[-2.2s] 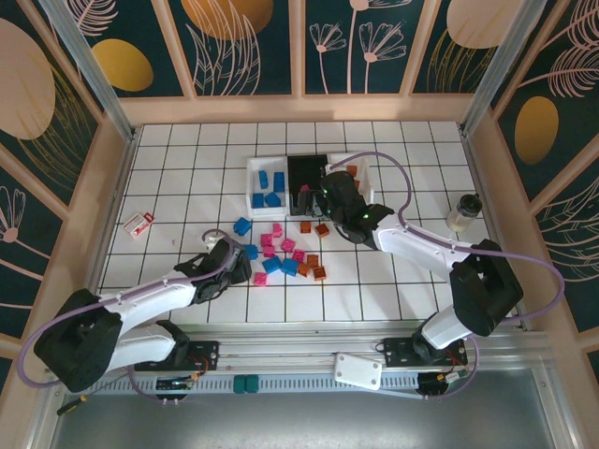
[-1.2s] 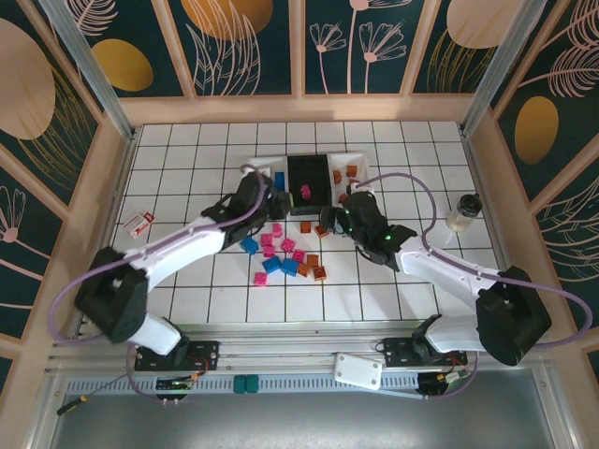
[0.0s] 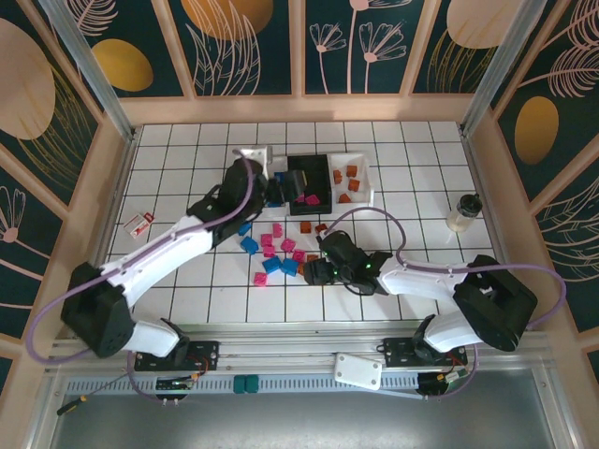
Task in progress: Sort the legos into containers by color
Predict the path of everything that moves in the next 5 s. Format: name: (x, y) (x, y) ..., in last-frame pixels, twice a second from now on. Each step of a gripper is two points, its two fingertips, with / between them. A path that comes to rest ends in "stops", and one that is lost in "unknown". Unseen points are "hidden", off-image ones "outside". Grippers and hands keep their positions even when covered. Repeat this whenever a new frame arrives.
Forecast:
robot's left gripper: (271, 177)/(299, 175) (244, 210)/(274, 206) (236, 222)/(267, 217) (230, 236)/(261, 231) (227, 242)/(257, 236) (225, 244)/(255, 238) stops
robot's right gripper: (309, 270)/(329, 265) (310, 278)/(327, 272) (318, 269)/(326, 266) (349, 181)/(357, 182) (340, 171)/(359, 176) (309, 229)/(332, 227) (312, 251)/(331, 250) (330, 255)/(346, 256) (323, 266)/(340, 264) (332, 230)/(341, 230) (346, 172)/(356, 174)

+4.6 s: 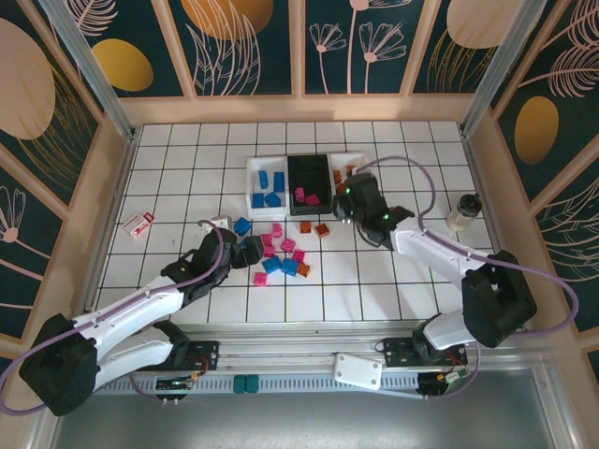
blue lego brick: (249, 245) (249, 245) (249, 245) hidden hidden hidden hidden hidden hidden (266, 187) (268, 188)
robot's left gripper: (225, 247)/(256, 241) (224, 249)/(255, 243) (232, 240)/(256, 234) (239, 241)/(253, 237) (233, 247)/(250, 241) (231, 253)/(248, 249) (233, 252)/(241, 250) (250, 191)/(257, 189) (255, 175)/(268, 173) (242, 169)/(271, 162) (228, 221)/(257, 214)
robot's right gripper: (338, 202)/(347, 203) (341, 170)/(359, 174) (315, 180)/(335, 181) (325, 190)/(346, 190) (327, 194)/(348, 195) (328, 196)/(348, 198) (327, 196)/(347, 197) (326, 203)/(347, 204) (313, 232)/(334, 230) (299, 272)/(318, 264) (301, 274)/(311, 268)

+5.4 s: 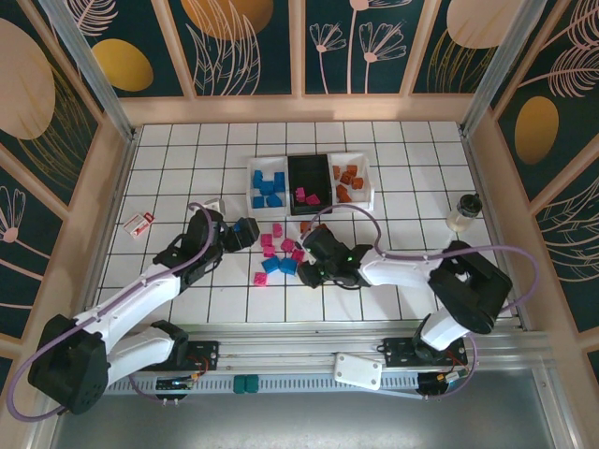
orange lego brick: (302, 268) (334, 204) (354, 195) (356, 194) (356, 195) (356, 195) (356, 195) (356, 195) (356, 195) hidden hidden
pink lego brick: (299, 255) (299, 255) (299, 255) (299, 255) hidden (314, 259) hidden hidden hidden hidden hidden
robot's left gripper: (223, 233)/(252, 225) (221, 242)/(250, 233) (220, 244)/(248, 235) (220, 244)/(248, 235) (218, 249)/(247, 240) (218, 250)/(247, 241) (218, 250)/(247, 241) (219, 251)/(247, 242) (222, 250)/(250, 242) (236, 259)/(261, 255) (247, 279)/(266, 280)
robot's right gripper: (303, 273)/(308, 270) (341, 189)/(347, 189) (339, 173)/(358, 176) (289, 228)/(308, 220) (293, 252)/(311, 246) (310, 253)/(324, 251) (309, 255)/(330, 253) (316, 255)/(325, 254) (307, 201)/(314, 200) (295, 181)/(313, 179) (306, 197)/(325, 196)

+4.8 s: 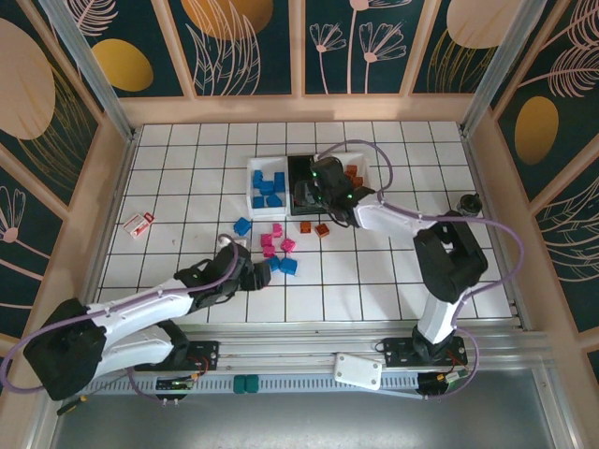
pink lego brick: (288, 245) (288, 245) (288, 245) (288, 245) (288, 245) hidden hidden hidden hidden (310, 254) hidden
robot's left gripper: (244, 272)/(265, 271) (248, 277)/(259, 278) (275, 222)/(285, 223) (300, 174)/(309, 175) (293, 161)/(321, 162) (250, 194)/(282, 192) (232, 225)/(262, 221) (228, 230)/(259, 226) (226, 236)/(256, 231) stops
robot's right gripper: (302, 190)/(320, 188) (310, 193)/(329, 193) (322, 209)/(341, 209) (327, 222)/(346, 223) (312, 236)/(332, 234) (286, 243)/(305, 240) (279, 242)/(298, 240) (294, 242)/(302, 241) (303, 239)/(315, 238) (301, 245)/(319, 243) (311, 247)/(319, 246)

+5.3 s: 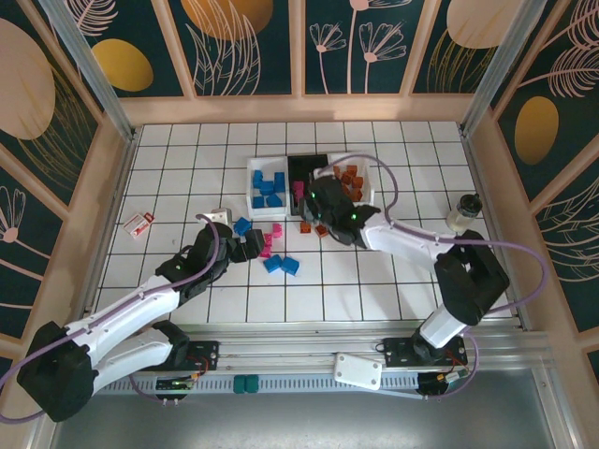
pink lego brick: (265, 252) (265, 252) hidden hidden hidden hidden hidden hidden (300, 175) stops
robot's left gripper: (226, 238)/(257, 234) (227, 242)/(258, 237) (241, 252)/(265, 250) (253, 249)/(272, 249) (263, 235)/(273, 236) (297, 176)/(306, 176) (291, 168)/(316, 167) (238, 197)/(269, 194) (219, 228)/(249, 222) (218, 230)/(248, 224) (218, 238)/(249, 232)
robot's right gripper: (305, 204)/(313, 204) (297, 172)/(315, 173) (295, 183)/(315, 183) (304, 191)/(324, 191) (313, 202)/(333, 203) (329, 222)/(349, 223) (311, 237)/(331, 235) (273, 233)/(292, 231) (273, 225)/(288, 226) (276, 226)/(282, 226) (290, 217)/(296, 217)

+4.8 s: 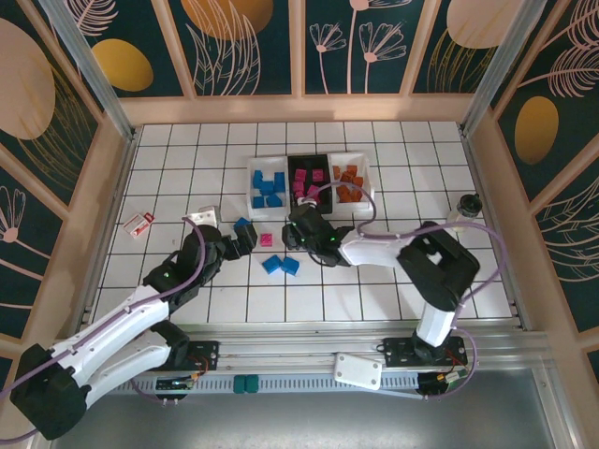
pink lego brick: (266, 239) (266, 239) hidden hidden hidden hidden hidden (318, 182) stops
robot's left gripper: (218, 233)/(249, 227) (219, 241)/(250, 235) (230, 244)/(259, 240) (250, 238)/(272, 237) (259, 233)/(268, 233) (298, 172)/(307, 172) (298, 168)/(320, 168) (264, 171)/(295, 170) (236, 213)/(267, 210) (227, 224)/(258, 219) (225, 226)/(255, 221)
robot's right gripper: (287, 232)/(294, 232) (304, 176)/(311, 176) (297, 171)/(316, 173) (306, 185)/(326, 187) (314, 191)/(334, 193) (327, 216)/(346, 219) (326, 235)/(346, 237) (316, 227)/(334, 230) (318, 227)/(336, 230) (315, 222)/(331, 224) (321, 218)/(331, 219)

